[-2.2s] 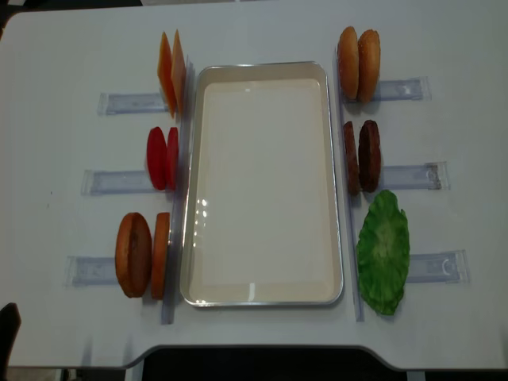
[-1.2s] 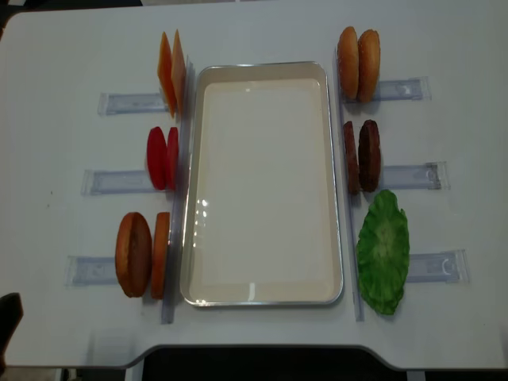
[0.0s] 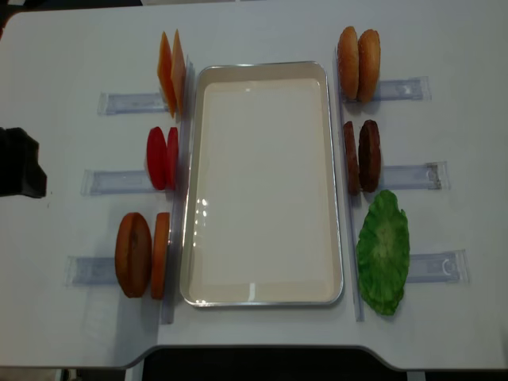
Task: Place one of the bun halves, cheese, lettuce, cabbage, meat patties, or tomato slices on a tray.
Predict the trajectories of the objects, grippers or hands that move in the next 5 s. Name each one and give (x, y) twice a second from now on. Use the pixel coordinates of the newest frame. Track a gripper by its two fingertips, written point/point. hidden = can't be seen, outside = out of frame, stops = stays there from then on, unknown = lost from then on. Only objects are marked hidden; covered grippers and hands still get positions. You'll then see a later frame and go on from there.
flat bun half with pale cut face: (160, 256) (160, 256) (160, 256) (160, 256) (160, 256) (160, 256) (160, 256) (159, 256) (153, 259) (160, 244) (205, 223)
robot's left gripper: outside/(37, 171) (7, 178)/(57, 171) (76, 200)/(127, 194) (114, 223)/(163, 220) (131, 227)/(179, 225) (136, 237)/(182, 235) (144, 241)/(189, 240) (137, 245)/(171, 247) (139, 243)/(151, 244) (147, 232)/(159, 232) (201, 202)/(213, 201)

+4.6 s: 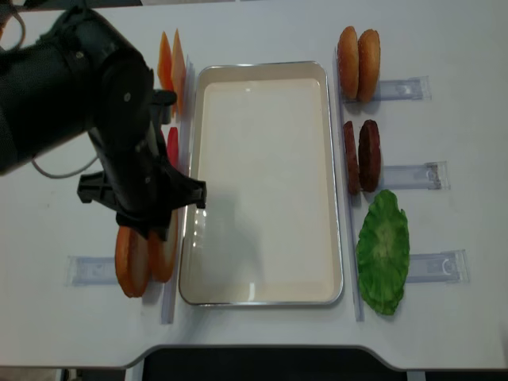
flat bun half with pale cut face: (163, 240) (216, 219) (263, 205) (274, 211) (272, 215) (264, 224) (259, 230) stops
robot's left gripper: (154, 225)/(167, 225) (219, 195)/(231, 193) (276, 191)/(287, 188) (286, 200)/(296, 197) (276, 211)/(298, 206) (255, 227)/(296, 218) (202, 221)/(246, 218) (142, 170)/(190, 171) (63, 130)/(111, 129) (24, 132)/(73, 132) outside/(48, 219)

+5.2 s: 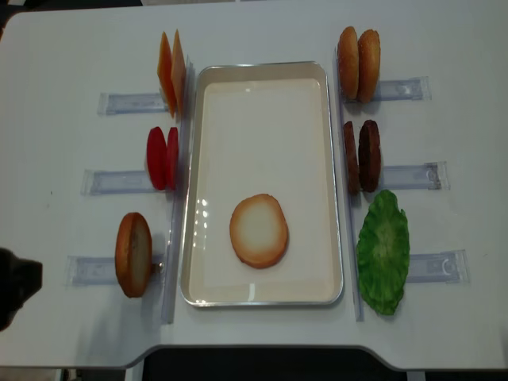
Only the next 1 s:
robot's left gripper: outside/(39, 247) outside/(38, 295) outside/(36, 274)

